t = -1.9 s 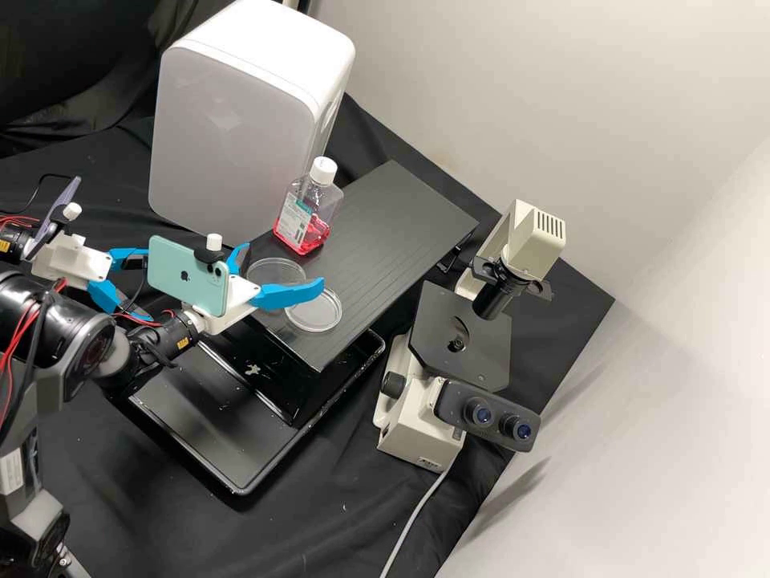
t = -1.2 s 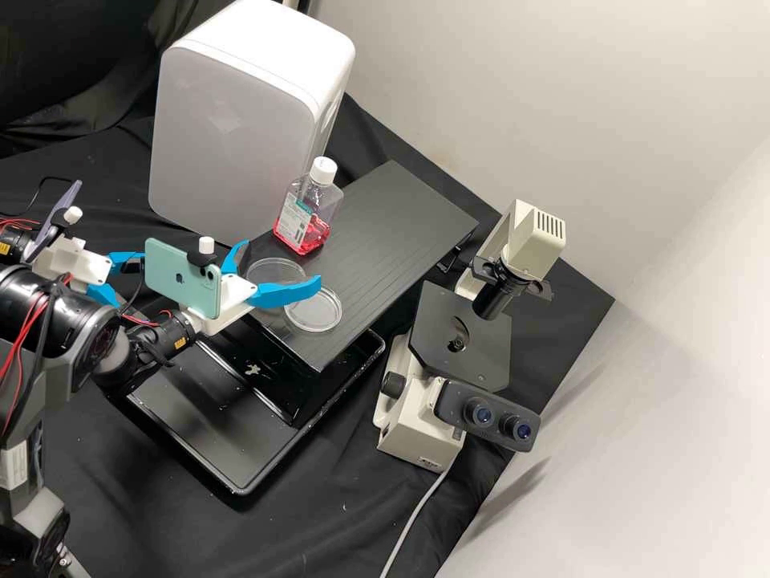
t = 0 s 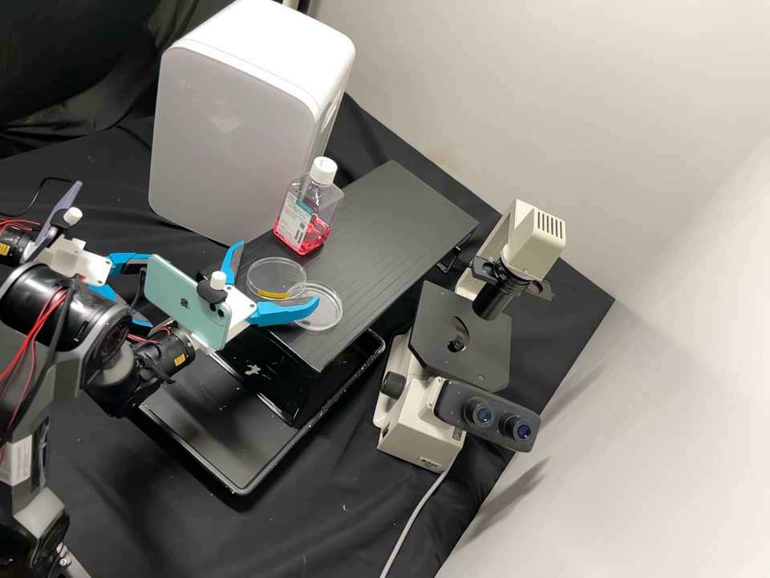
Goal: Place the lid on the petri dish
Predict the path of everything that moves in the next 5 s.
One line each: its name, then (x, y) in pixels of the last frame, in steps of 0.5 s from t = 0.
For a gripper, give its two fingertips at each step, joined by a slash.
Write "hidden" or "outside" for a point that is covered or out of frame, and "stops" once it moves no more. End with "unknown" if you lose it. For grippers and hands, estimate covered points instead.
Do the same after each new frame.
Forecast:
clear petri dish lid with yellow mark: (277, 278) (277, 278) (277, 277) (279, 277) (280, 276) (288, 285) (294, 292) stops
robot's right gripper: (308, 315)/(240, 266) (303, 301)/(253, 267) (303, 301)/(253, 267) (306, 301)/(255, 267) (330, 316)/(283, 273) (336, 332)/(275, 272) (337, 337)/(276, 274) (320, 316)/(252, 256) (313, 319)/(246, 267) (326, 323)/(263, 269) (323, 316)/(277, 277)

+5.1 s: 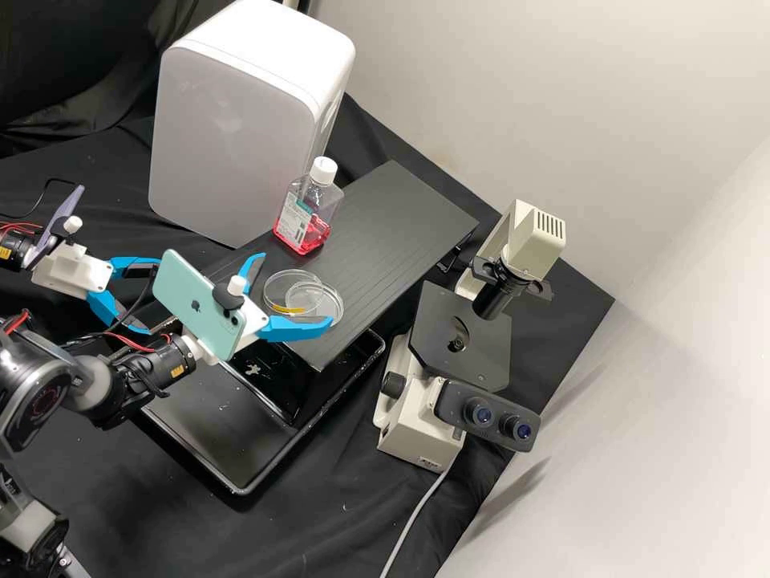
clear petri dish lid with yellow mark: (294, 291) (294, 291) (294, 291) (294, 291) (294, 291) (296, 291) (306, 293) stops
robot's right gripper: (326, 322)/(260, 258) (313, 319)/(246, 267) (324, 323)/(260, 269) (323, 315)/(277, 277) (325, 318)/(280, 279) (333, 331)/(272, 275) (336, 336)/(277, 279) (338, 345)/(282, 283) (344, 337)/(285, 274) (335, 324)/(291, 278) (335, 324)/(291, 278)

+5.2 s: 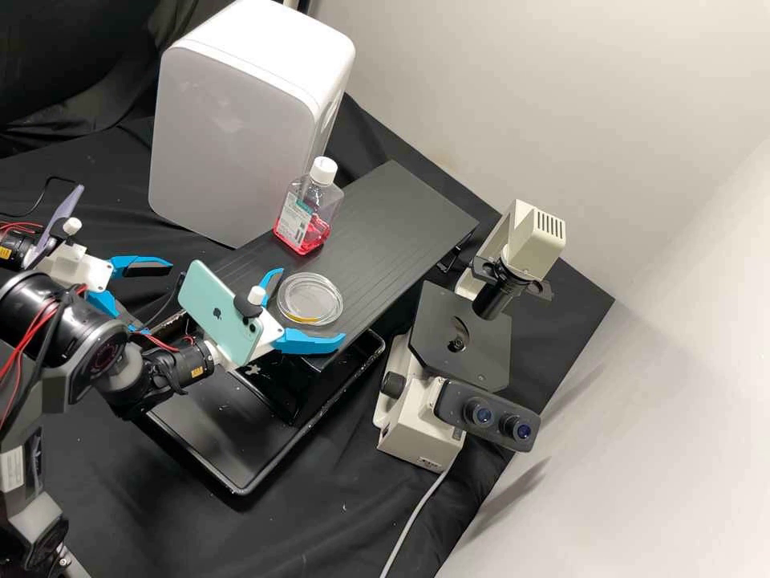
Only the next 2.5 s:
robot's right gripper: (338, 345)/(282, 282) (344, 337)/(286, 274) (335, 324)/(291, 278) (335, 324)/(291, 278) (340, 335)/(280, 271) (332, 333)/(268, 270)

